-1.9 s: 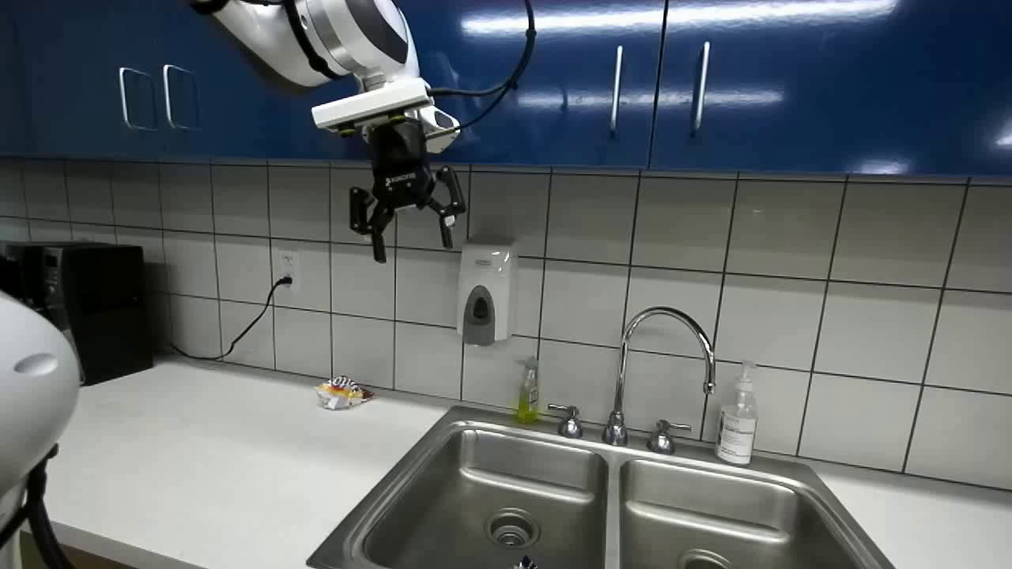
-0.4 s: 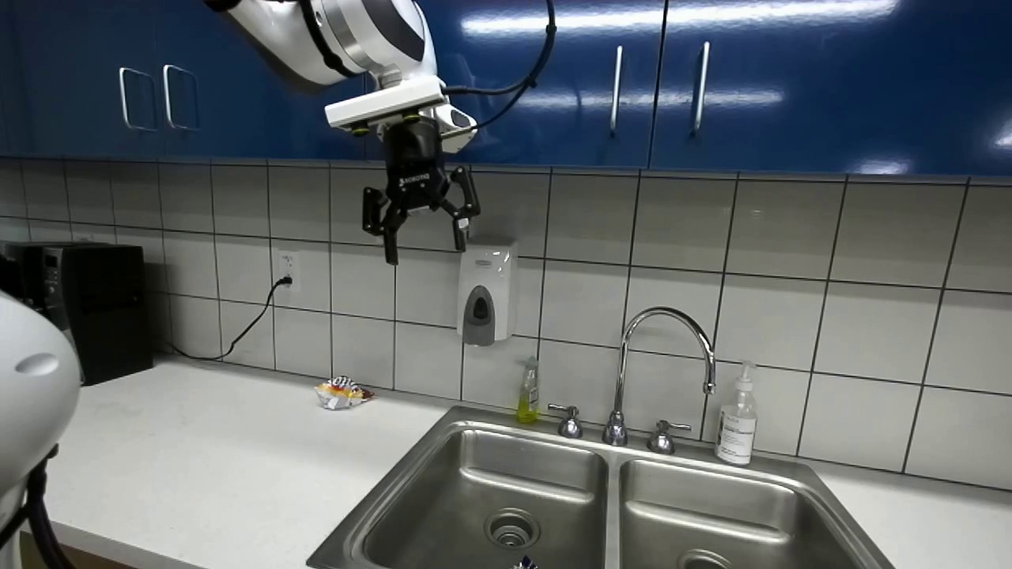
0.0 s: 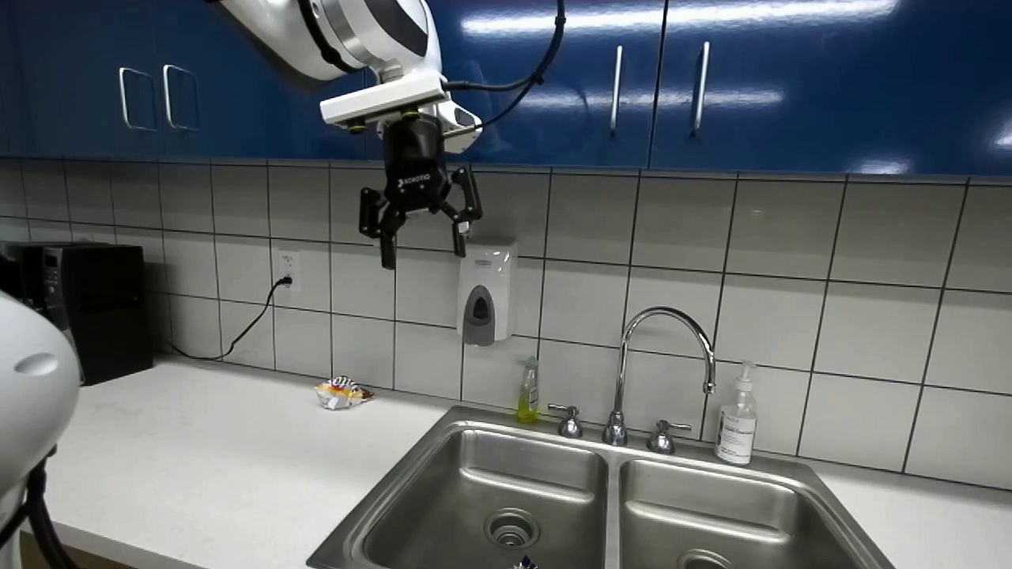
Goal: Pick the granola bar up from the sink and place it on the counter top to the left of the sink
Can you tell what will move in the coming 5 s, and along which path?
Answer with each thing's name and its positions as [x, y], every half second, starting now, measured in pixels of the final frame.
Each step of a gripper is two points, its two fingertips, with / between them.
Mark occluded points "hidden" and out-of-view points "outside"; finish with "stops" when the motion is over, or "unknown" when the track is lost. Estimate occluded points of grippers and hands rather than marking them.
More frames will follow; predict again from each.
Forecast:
gripper: [461, 257]/[394, 268] [444, 276]/[372, 287] [433, 320]/[359, 327] [433, 362]/[363, 368] [442, 398]/[379, 401] [459, 433]/[401, 432] [478, 451]/[425, 447] [491, 471]/[444, 462] [506, 491]/[461, 481] [513, 524]/[468, 513] [516, 541]/[472, 530]

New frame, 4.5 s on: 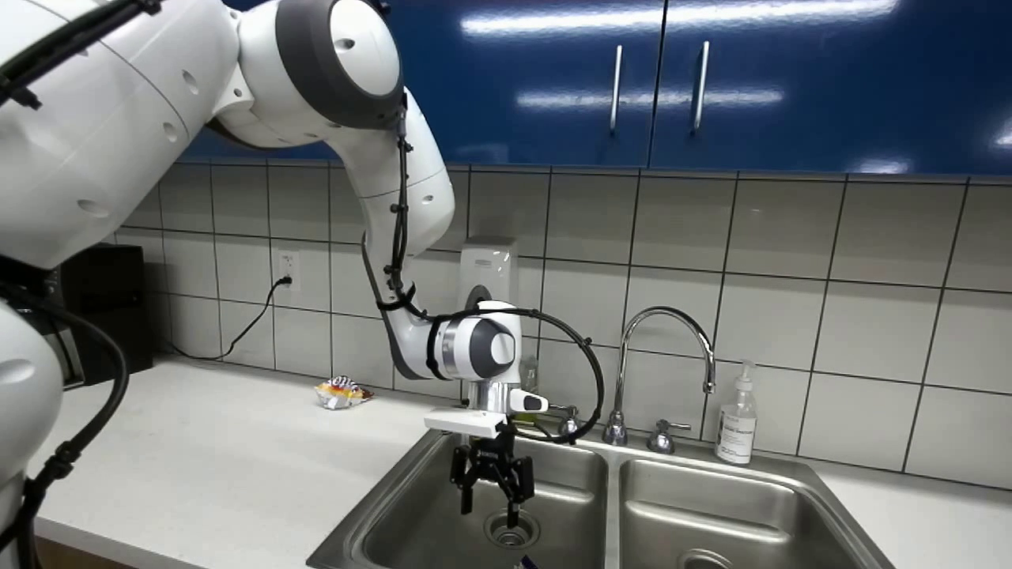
gripper: [513, 526]/[468, 515] [516, 541]/[472, 530] [517, 540]/[472, 529] [516, 544]/[471, 533] [512, 560]/[467, 548] [504, 561]/[462, 546] outside/[472, 551] outside/[477, 556] outside/[482, 562] outside outside

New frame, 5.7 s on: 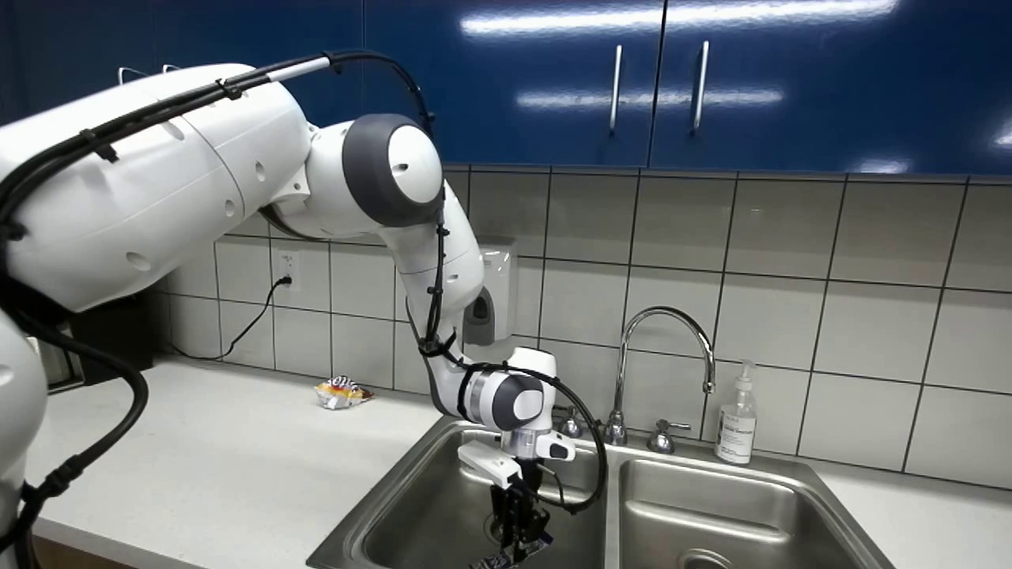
granola bar in dark wrapper: [511, 555] [513, 539] [503, 532] [485, 521] [464, 507] [431, 496] [394, 487] [363, 486] [333, 487] [306, 491] [298, 503]
gripper: [519, 562]/[508, 553] [525, 540]/[513, 533] [520, 528]/[504, 524] [503, 513]/[485, 511] [484, 496]/[466, 496] [448, 481]/[429, 483] [410, 473]/[391, 476] [371, 471]/[351, 475] [340, 469]/[320, 474] [317, 482]/[296, 487] [309, 495]/[288, 500]

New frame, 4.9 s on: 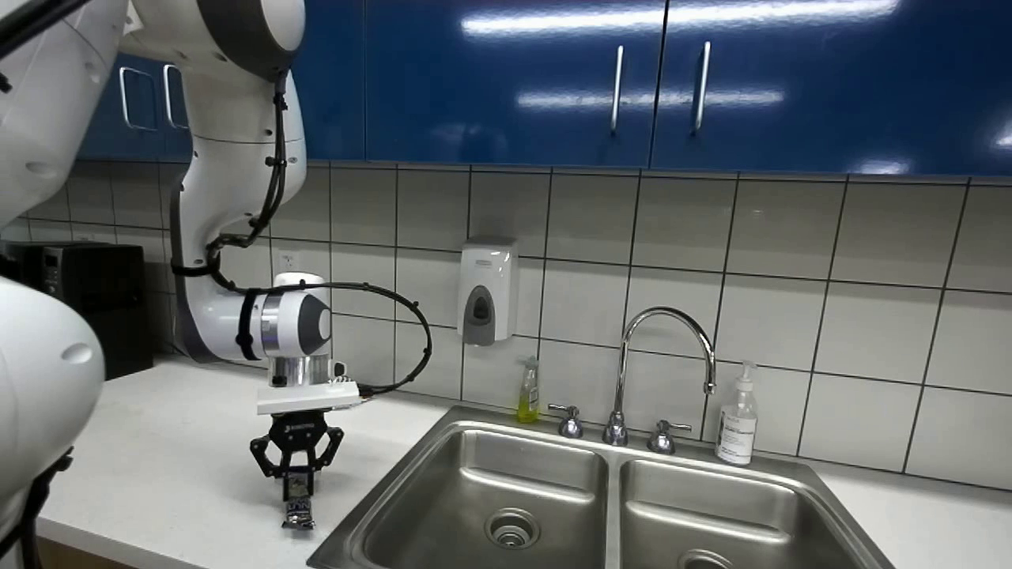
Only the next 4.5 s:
gripper: [309, 493]/[288, 498] [311, 496]/[290, 501] [335, 485]/[284, 496] [359, 467]/[304, 479] [382, 457]/[327, 465] [402, 463]/[346, 469] [408, 480]/[347, 484] [407, 501]/[343, 502] [411, 506]/[346, 505] unknown

